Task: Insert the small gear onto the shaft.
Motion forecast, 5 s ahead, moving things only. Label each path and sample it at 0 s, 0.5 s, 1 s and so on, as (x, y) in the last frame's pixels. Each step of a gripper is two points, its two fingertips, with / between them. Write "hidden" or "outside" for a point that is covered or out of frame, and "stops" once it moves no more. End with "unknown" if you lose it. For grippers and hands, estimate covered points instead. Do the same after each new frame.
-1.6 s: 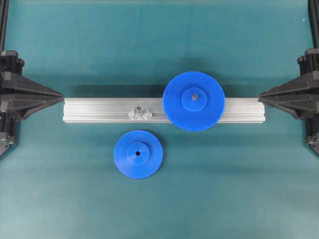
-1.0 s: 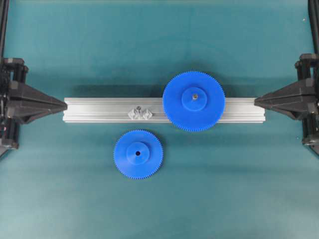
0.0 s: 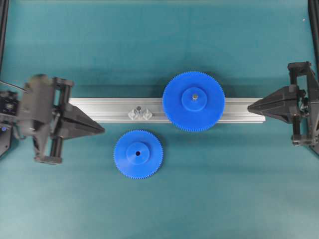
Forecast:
robot's left gripper: (101, 131)/(101, 133) (114, 138)/(114, 140) (125, 143)/(125, 145) (134, 150)/(134, 152) (137, 152)/(137, 154) (137, 152)/(137, 153) (138, 150)/(138, 156) (140, 138)/(137, 170) (141, 134)/(139, 167) (142, 135)/(140, 167) (142, 137)/(139, 169)
robot's right gripper: (250, 109)/(250, 108) (250, 109)/(250, 108) (251, 111)/(251, 110) (254, 113)/(254, 113) (255, 114)/(255, 114) (255, 114)/(255, 114) stops

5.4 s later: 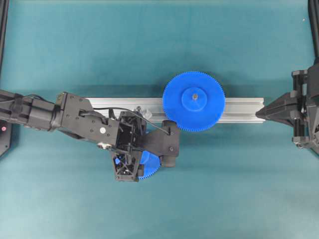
small blue gear: (138, 154) (138, 154) (138, 154) (138, 154) (137, 154) (137, 148) (138, 137) (139, 127) (140, 116) (140, 107) (140, 104)
robot's left gripper: (141, 138)/(139, 170) (141, 138)/(139, 169) (142, 142)/(140, 166) (142, 142)/(140, 166) (142, 140)/(140, 165) (141, 136)/(138, 162) (141, 122)/(138, 148) (142, 110)/(140, 136) (143, 99)/(142, 125) (143, 91)/(141, 117) (142, 87)/(140, 113)

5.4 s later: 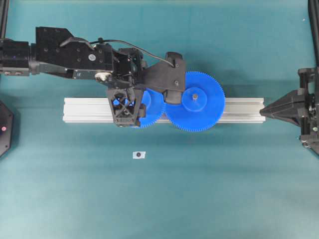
small blue gear: (140, 102) (140, 103) (141, 104) (138, 107) (138, 109) (138, 109) stops
robot's left gripper: (143, 87)/(142, 113) (143, 90)/(142, 115) (141, 91)/(140, 116) (137, 95)/(135, 120) (139, 97)/(137, 122) (140, 97)/(137, 122) (140, 97)/(137, 122) (139, 96)/(137, 124) (139, 95)/(137, 126) (141, 91)/(138, 123) (142, 90)/(139, 122)

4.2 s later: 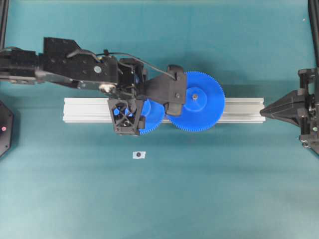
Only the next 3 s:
robot's left gripper: (140, 94)/(138, 125) (142, 90)/(139, 122) (142, 90)/(139, 122) (141, 90)/(139, 122) (139, 82)/(138, 117) (137, 79)/(136, 114) (136, 79)/(135, 115)

